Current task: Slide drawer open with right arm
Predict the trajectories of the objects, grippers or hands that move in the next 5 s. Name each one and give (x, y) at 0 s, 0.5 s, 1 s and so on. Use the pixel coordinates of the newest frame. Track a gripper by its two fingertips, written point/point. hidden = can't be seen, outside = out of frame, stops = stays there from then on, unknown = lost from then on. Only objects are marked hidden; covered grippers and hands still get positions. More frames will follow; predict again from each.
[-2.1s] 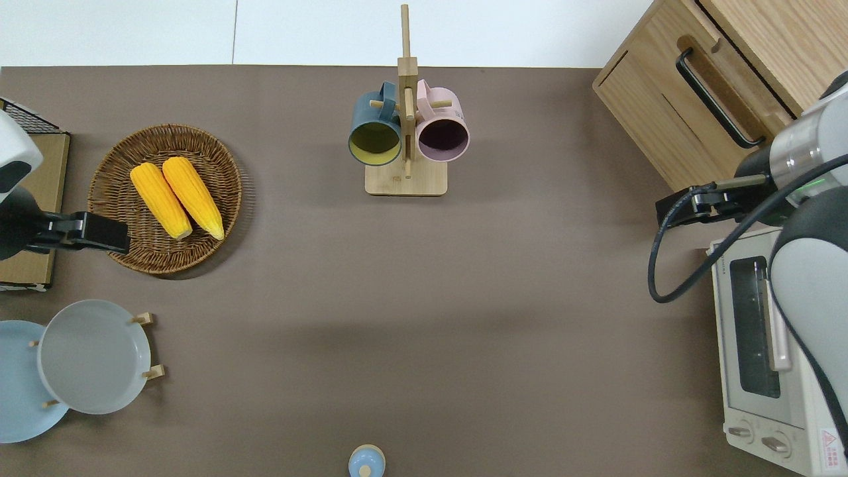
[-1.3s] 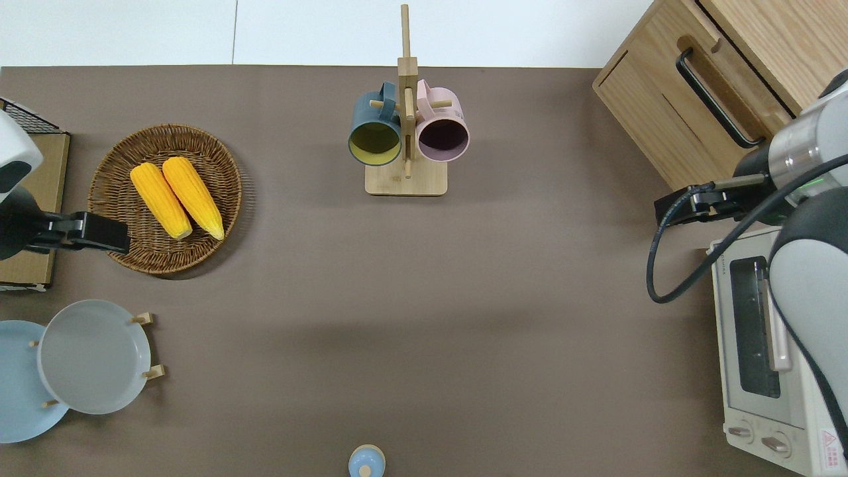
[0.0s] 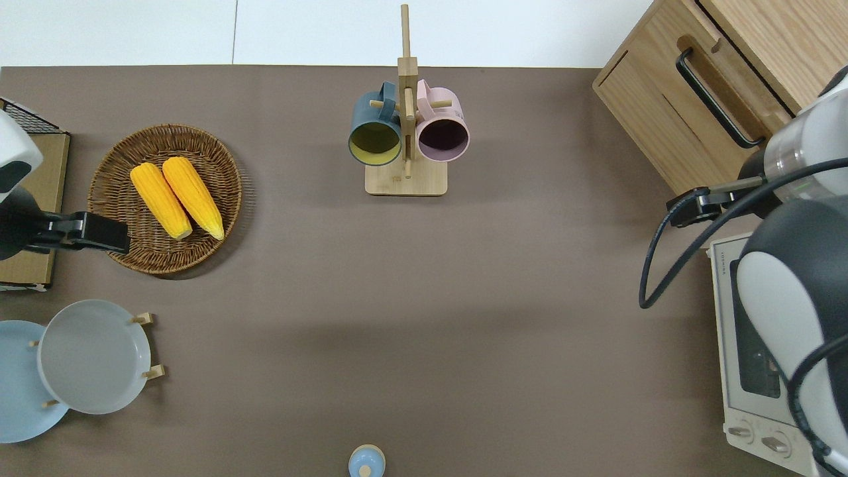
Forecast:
right gripper: (666, 204)/(669, 219) (666, 199)/(667, 213) (771, 138)/(753, 148) (742, 122)/(725, 132) (713, 106)/(698, 117) (705, 100)/(691, 112) (728, 88)/(714, 101) (741, 82)/(726, 95) (738, 85)/(726, 96) (733, 90)/(723, 100) (727, 96)/(721, 103)

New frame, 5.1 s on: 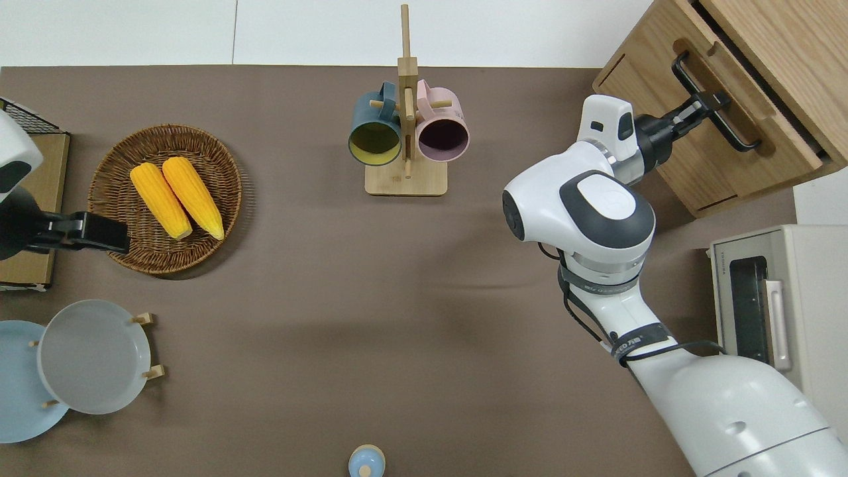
wooden drawer with black handle: (794, 58) (749, 87) (713, 112) (679, 134) (675, 137) stops
right gripper: (726, 97)/(721, 103) (676, 130)/(671, 136) (636, 157)/(631, 163) (599, 182)/(595, 189) (595, 185)/(591, 192) (592, 186)/(587, 194) (584, 188)/(579, 197) (576, 190)/(569, 201) (554, 203)/(547, 212) (544, 218)/(539, 226) (551, 219)/(548, 229)

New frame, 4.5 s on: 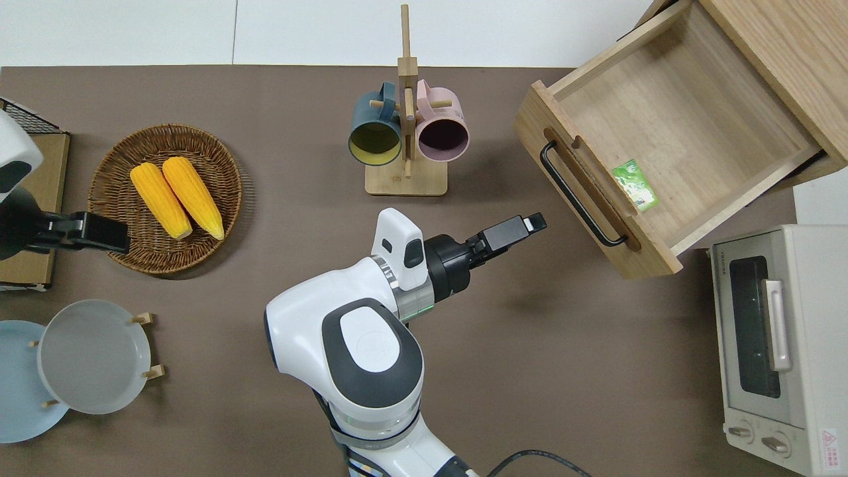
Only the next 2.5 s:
right gripper: (543, 219)/(538, 227) (551, 219)/(549, 229) (559, 220)/(560, 232) (579, 216)/(582, 231) (639, 199)/(642, 213) (661, 189)/(664, 204)

